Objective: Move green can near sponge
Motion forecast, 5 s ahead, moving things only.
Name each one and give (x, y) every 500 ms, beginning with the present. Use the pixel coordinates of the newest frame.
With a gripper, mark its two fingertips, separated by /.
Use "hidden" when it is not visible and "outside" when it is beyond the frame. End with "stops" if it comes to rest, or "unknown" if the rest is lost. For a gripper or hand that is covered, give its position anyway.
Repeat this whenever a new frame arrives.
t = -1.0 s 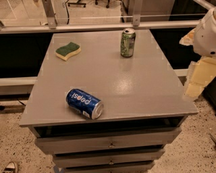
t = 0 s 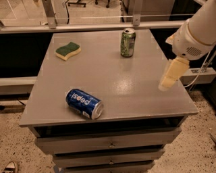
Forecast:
green soda can: (128, 43) (128, 43) (128, 43) (128, 43) (128, 43) (127, 43) (124, 42) (122, 40) (120, 38) (103, 39) (91, 41)
robot gripper with yellow fingers: (162, 88)/(166, 41) (148, 74)/(159, 35) (140, 64)/(151, 34) (131, 55)/(143, 33) (122, 51)/(133, 32) (117, 48)/(126, 33) (118, 42)/(122, 34) (116, 39)/(120, 31) (114, 37)/(118, 29) (97, 39)/(101, 31) (84, 40)/(89, 32)

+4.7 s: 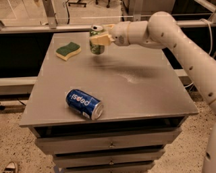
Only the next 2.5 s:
green soda can: (97, 40) (88, 41) (82, 42) (79, 43) stops
robot gripper with yellow fingers: (91, 40)/(96, 31) (81, 41)/(86, 32) (75, 42)/(80, 33) (72, 44)/(77, 33) (71, 49)/(80, 29) (81, 49)/(97, 23)

